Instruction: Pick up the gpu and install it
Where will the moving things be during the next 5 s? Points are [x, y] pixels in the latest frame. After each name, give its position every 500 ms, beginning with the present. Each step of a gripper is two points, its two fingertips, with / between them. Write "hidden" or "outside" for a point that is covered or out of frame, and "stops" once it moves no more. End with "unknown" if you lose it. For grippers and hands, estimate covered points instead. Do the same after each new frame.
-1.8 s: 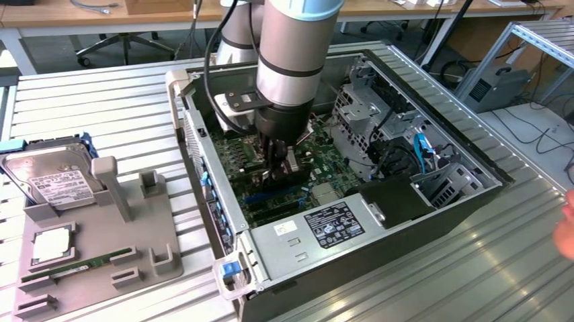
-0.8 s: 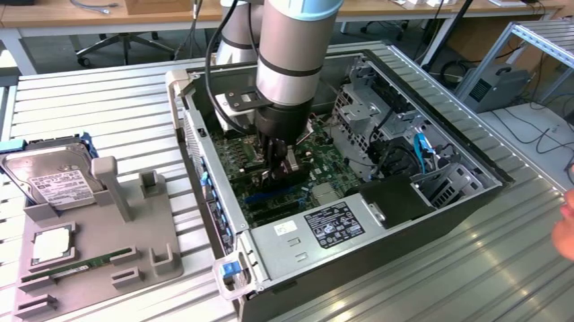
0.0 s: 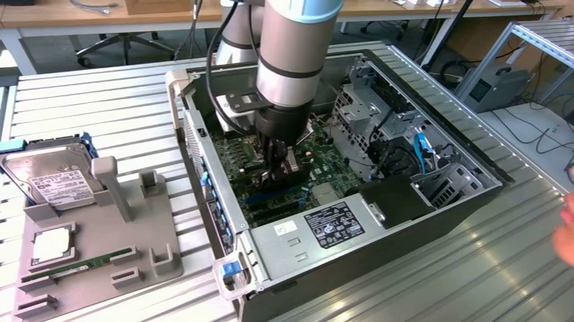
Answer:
gripper: [267, 175]/[271, 182] [268, 175]/[272, 182] [268, 175]/[272, 183] [268, 176]/[272, 183] [268, 176]/[272, 183] [267, 174]/[273, 185] [267, 172]/[273, 183] [268, 164]/[273, 175] [269, 162]/[272, 168] [281, 162]/[281, 162] [287, 160]/[287, 161]

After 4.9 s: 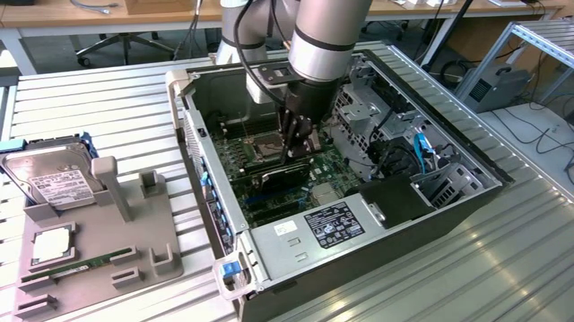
gripper: [287, 160]/[287, 161] [287, 160]/[287, 161] [287, 160]/[287, 161] [283, 163]/[283, 163] [281, 166]/[281, 167] [275, 168]/[275, 168] [272, 168]/[273, 169] stops

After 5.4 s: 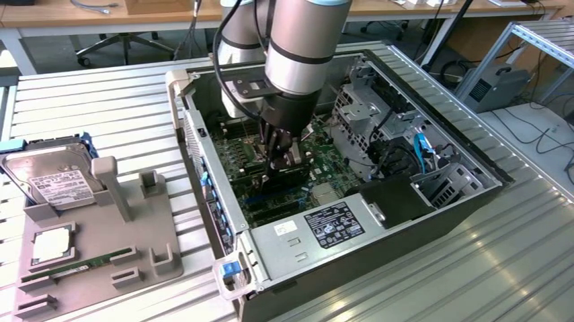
gripper: [270, 172]/[270, 172] [270, 173]/[270, 173] [270, 173]/[270, 173] [264, 175]/[264, 175] [244, 181]/[244, 181] [238, 181]/[238, 182] [245, 177]/[245, 178] [258, 174]/[258, 174] [269, 171]/[269, 171] [278, 168]/[278, 168] [282, 167]/[282, 167]

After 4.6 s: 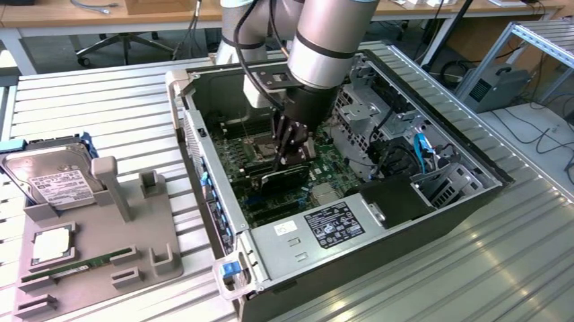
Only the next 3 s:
gripper: [279, 168]/[279, 168] [282, 167]/[283, 167] [288, 166]/[288, 166] [294, 164]/[294, 164] [301, 162]/[301, 162] stops

